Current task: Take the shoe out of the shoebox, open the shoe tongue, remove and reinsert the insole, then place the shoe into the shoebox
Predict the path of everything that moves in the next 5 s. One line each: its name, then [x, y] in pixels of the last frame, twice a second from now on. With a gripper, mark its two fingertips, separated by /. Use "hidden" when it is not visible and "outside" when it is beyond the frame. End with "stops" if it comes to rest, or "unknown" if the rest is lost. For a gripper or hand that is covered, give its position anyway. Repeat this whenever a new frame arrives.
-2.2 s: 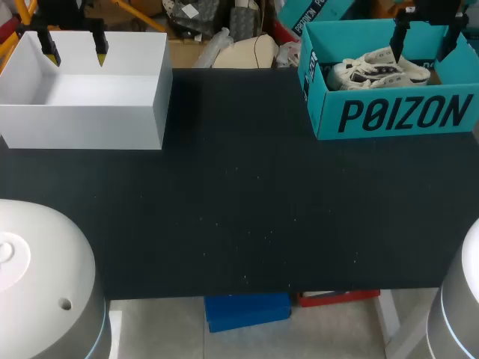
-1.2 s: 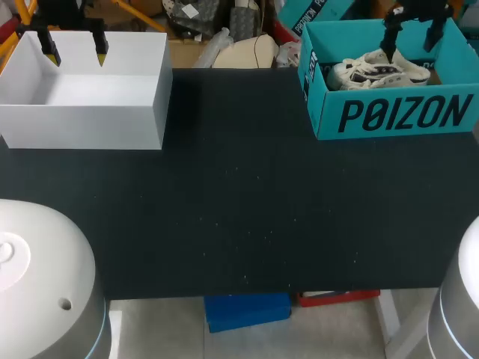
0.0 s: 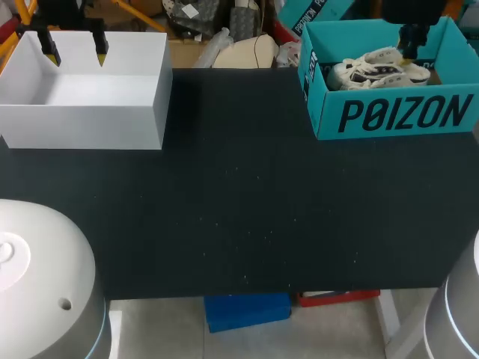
black and white canvas shoe: [383, 87] [383, 87] [383, 87] [383, 87] [385, 86] [396, 80] [407, 74] [407, 49] [348, 41] [277, 79] [242, 131]
white and blue insole: hidden hidden hidden hidden hidden hidden hidden hidden [338, 47] [280, 87] [244, 137]
robot's right gripper: [402, 64]/[400, 52] [404, 76]/[399, 65] [394, 86]/[391, 76] [389, 99]/[387, 90] [387, 102]/[384, 94] [386, 98]/[385, 97] [401, 70]/[400, 70] [411, 35]/[411, 34] [348, 26]/[348, 25] [269, 64]/[269, 63] [236, 123]/[236, 123]

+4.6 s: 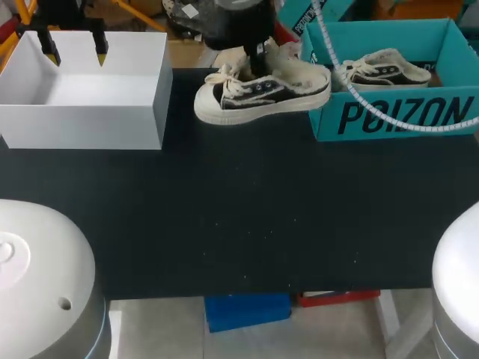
black and white canvas shoe: [263, 89] [237, 142] [238, 172] [238, 178] stops
white and blue insole: [265, 96] [239, 147] [239, 177] [240, 182] stops
robot's right gripper: [258, 79]/[258, 78] [235, 130]/[235, 129] [237, 158]/[237, 158] [238, 167]/[238, 163] [245, 172]/[244, 147] [264, 159]/[260, 129] [285, 156]/[280, 127] [286, 157]/[281, 127] [283, 157]/[280, 127] [300, 175]/[295, 145] [287, 188]/[283, 160]

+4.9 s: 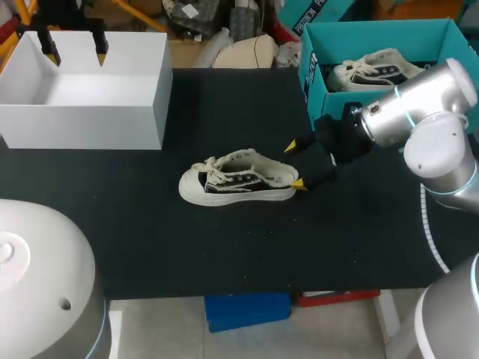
robot's left gripper: [61, 63]/[100, 64] [61, 63]/[100, 64] [61, 63]/[100, 64] [61, 63]/[100, 64] [67, 58]/[106, 56] [126, 73]/[167, 69] [165, 107]/[207, 108] [168, 109]/[211, 108] [189, 137]/[231, 140] [214, 156]/[253, 162] [223, 165]/[260, 174]
robot's right gripper: [290, 186]/[285, 157] [278, 195]/[274, 167] [272, 199]/[268, 172] [271, 200]/[267, 176] stops

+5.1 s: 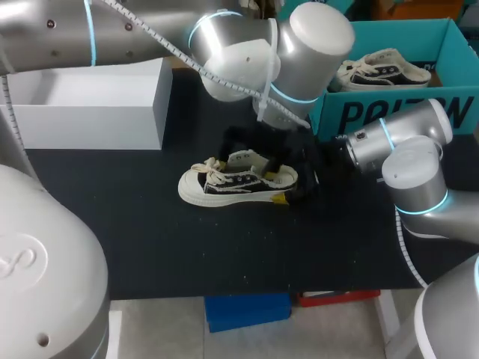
robot's left gripper: [225, 166]/[261, 175] [226, 169]/[260, 179] [226, 164]/[256, 175] [232, 168]/[239, 171] [240, 162]/[240, 162] [207, 157]/[214, 159] [164, 156]/[198, 164] [153, 163]/[190, 171] [160, 156]/[199, 164] [188, 144]/[200, 148] [198, 148]/[198, 148]

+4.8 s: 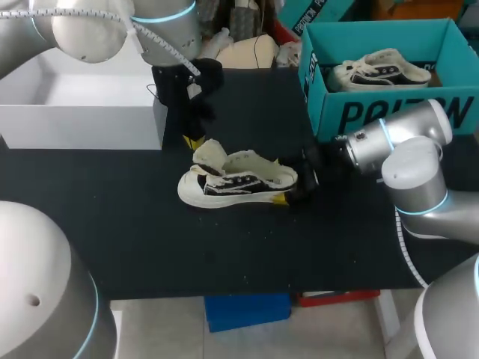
robot's left gripper: [197, 147]/[197, 147] [197, 150]/[197, 150] [221, 147]/[221, 147] [237, 156]/[237, 156] [247, 168]/[247, 168] [247, 184]/[247, 184] [246, 193]/[246, 193] [249, 198]/[249, 198] [254, 197]/[254, 197] [253, 190]/[255, 197] [248, 186]/[250, 194]

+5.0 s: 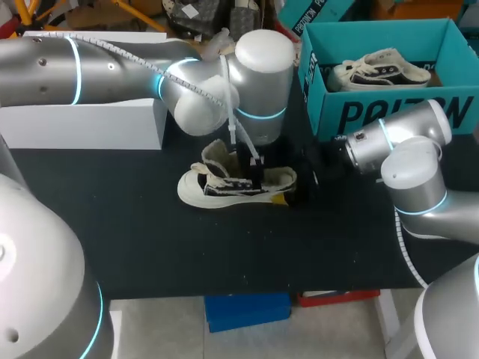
white and blue insole: [239, 185] hidden hidden hidden hidden [241, 175] [245, 178] [249, 180] stops
robot's left gripper: [248, 186]/[250, 194] [245, 180]/[247, 191] [242, 176]/[244, 186] [244, 182]/[244, 184] [242, 179]/[243, 181] [241, 179]/[241, 180] [251, 180]/[251, 182] [251, 173]/[251, 189] [253, 172]/[253, 190] [265, 177]/[265, 194] [277, 177]/[277, 190]

